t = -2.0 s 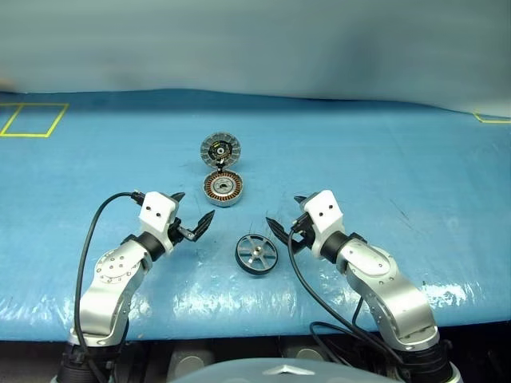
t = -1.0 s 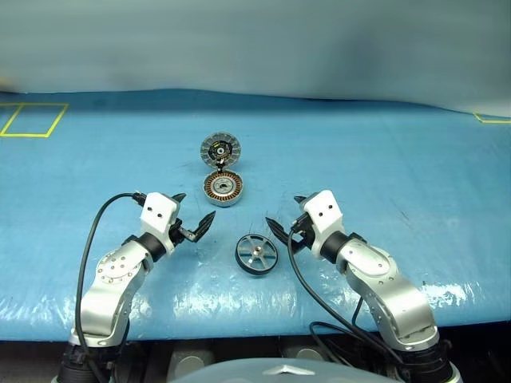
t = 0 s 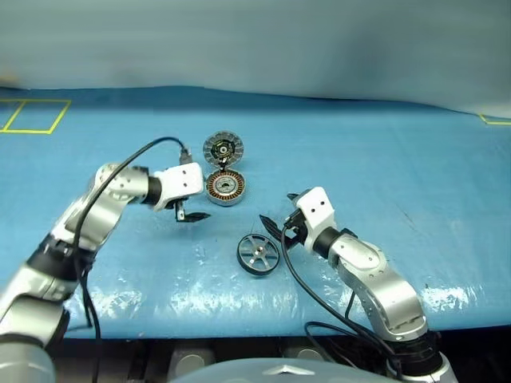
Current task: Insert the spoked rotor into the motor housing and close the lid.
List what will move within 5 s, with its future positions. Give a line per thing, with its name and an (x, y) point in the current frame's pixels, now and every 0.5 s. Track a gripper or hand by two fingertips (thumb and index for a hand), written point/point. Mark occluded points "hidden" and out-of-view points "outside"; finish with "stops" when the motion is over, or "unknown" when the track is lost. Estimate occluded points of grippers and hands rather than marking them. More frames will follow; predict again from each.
motor housing with copper coils: (224, 188) (224, 188) (223, 187) (221, 186) (218, 191) (213, 210) (210, 227) stops
round motor lid: (220, 150) (220, 150) (220, 150) (217, 148) (212, 152) (209, 169) (207, 183) (210, 190) stops
left gripper: (204, 188)/(211, 215) (227, 184)/(212, 210) (226, 186)/(208, 213) (226, 190)/(211, 213) (220, 192)/(213, 207) (215, 212)/(208, 228) (211, 230)/(204, 247) (216, 223)/(210, 250) (221, 209)/(231, 241) (214, 211)/(239, 240) (191, 226)/(223, 250)
right gripper: (259, 215)/(287, 195) (250, 223)/(279, 201) (248, 223)/(277, 203) (245, 223)/(274, 203) (242, 224)/(271, 203) (239, 225)/(267, 204) (237, 226)/(264, 204) (246, 224)/(274, 204) (267, 220)/(297, 203) (291, 214)/(323, 202) (295, 211)/(327, 203)

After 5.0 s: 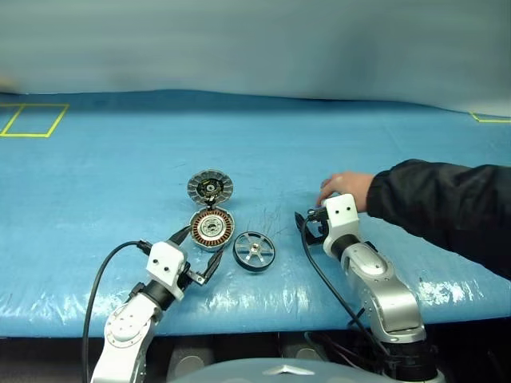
small black ring washer: (311, 212) hidden (245, 193) hidden hidden hidden hidden (275, 194) (210, 229) stops
left gripper: (191, 226)/(223, 250) (180, 232)/(212, 247) (179, 234)/(212, 249) (184, 240)/(207, 251) (189, 246)/(202, 252) (192, 252)/(198, 255) (192, 253)/(198, 255) (191, 251)/(197, 254) (195, 252)/(200, 255) stops
right gripper: (295, 211)/(327, 203) (296, 212)/(328, 203) (296, 212)/(328, 203) (272, 207)/(302, 196) (248, 201)/(275, 189) (228, 198)/(253, 184) (241, 195)/(246, 191) (270, 196)/(277, 190) (212, 228)/(215, 226) (210, 233)/(213, 230) (207, 233)/(211, 229)
human hand: (326, 207)/(317, 204) (299, 205)/(295, 198) (267, 176)/(264, 164) outside outside outside outside outside outside outside outside

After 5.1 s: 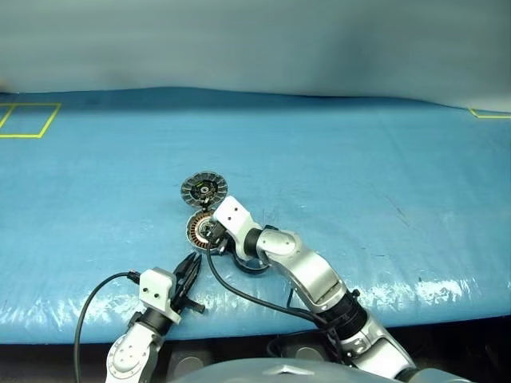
spoked rotor: (254, 253) (254, 253) (254, 253) (254, 253) (254, 253) (254, 253) (254, 253) (254, 253) (256, 258) (254, 250) (233, 216)
right gripper: (207, 233)/(211, 229) (206, 226)/(210, 222) (206, 231)/(210, 227) (205, 232)/(210, 227) (221, 224)/(226, 219) (239, 221)/(244, 217) (247, 244)/(258, 238) (246, 252)/(260, 242) (255, 255)/(260, 251) (251, 251)/(257, 246) (231, 218)/(237, 214)

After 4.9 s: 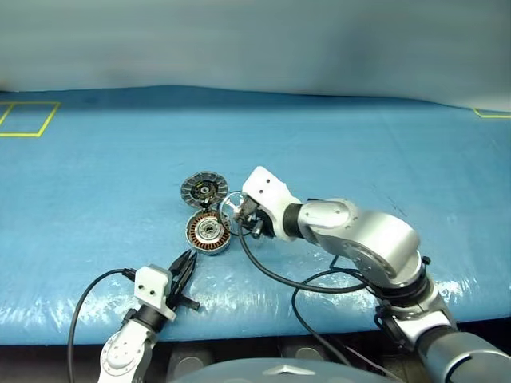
round motor lid: (204, 189) (204, 189) (204, 189) (204, 189) (205, 189) (207, 189) (208, 188) (208, 188) (207, 188) (211, 200) (213, 209)
spoked rotor: (240, 213) (208, 227) (212, 228) (210, 229) (211, 229) (211, 229) (211, 229) (211, 229) (211, 229) (211, 229) hidden
left gripper: (191, 250)/(196, 252) (191, 250)/(196, 252) (191, 250)/(197, 252) (191, 251)/(197, 253) (179, 243)/(185, 246) (164, 234)/(170, 236) (154, 213)/(161, 215) (176, 165)/(180, 168) (211, 168)/(213, 172) (234, 184)/(236, 188) (222, 196)/(225, 200)
right gripper: (237, 215)/(243, 211) (208, 231)/(213, 225) (210, 232)/(215, 227) (204, 238)/(215, 223) (214, 235)/(221, 227) (224, 237)/(229, 231) (235, 239)/(237, 235) (243, 239)/(246, 237) (247, 243)/(250, 241) (248, 243)/(251, 241) (240, 237)/(247, 228)

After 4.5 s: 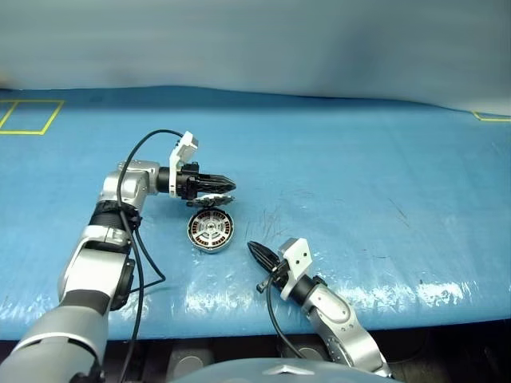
round motor lid: (211, 200) (213, 209) (215, 218) (216, 226) (213, 227) stops
left gripper: (234, 184)/(236, 188) (222, 196)/(225, 200) (210, 209)/(214, 212) (204, 231)/(209, 233) (200, 237)/(206, 239) (196, 243)/(202, 246) (194, 247)/(200, 250) (194, 247)/(200, 250) (193, 243)/(199, 246) (181, 227)/(185, 229) (186, 213)/(189, 214)
right gripper: (248, 243)/(251, 241) (240, 237)/(247, 228) (233, 230)/(243, 215) (220, 235)/(236, 207) (213, 236)/(228, 209) (205, 236)/(221, 211) (199, 237)/(215, 212) stops

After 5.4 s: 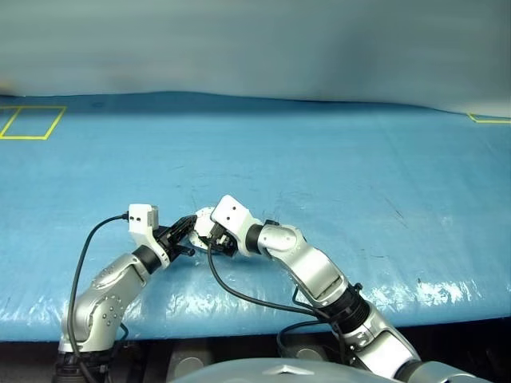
motor housing with copper coils: (211, 230) (211, 230) (211, 230) (211, 230) (211, 230) (210, 230) (208, 232) (207, 232) (205, 221) (201, 189) (195, 191)
round motor lid: (212, 228) (212, 228) (213, 228) (213, 228) (212, 228) (209, 229) (207, 228) (206, 228) (205, 217) (200, 185) (194, 187)
left gripper: (195, 215)/(197, 217) (193, 218)/(196, 220) (195, 217)/(198, 220) (197, 216)/(199, 218) (196, 216)/(198, 218) (194, 216)/(196, 219) (192, 216)/(194, 218) (193, 210)/(193, 214) (186, 204)/(186, 214) (179, 198)/(184, 218) (177, 190)/(188, 212)
right gripper: (198, 237)/(214, 212) (198, 237)/(214, 212) (205, 237)/(222, 213) (224, 236)/(248, 220) (232, 232)/(251, 234) (224, 229)/(233, 239) (219, 230)/(228, 240) (219, 228)/(229, 239) (220, 216)/(228, 228) (217, 187)/(225, 199) (211, 188)/(220, 200)

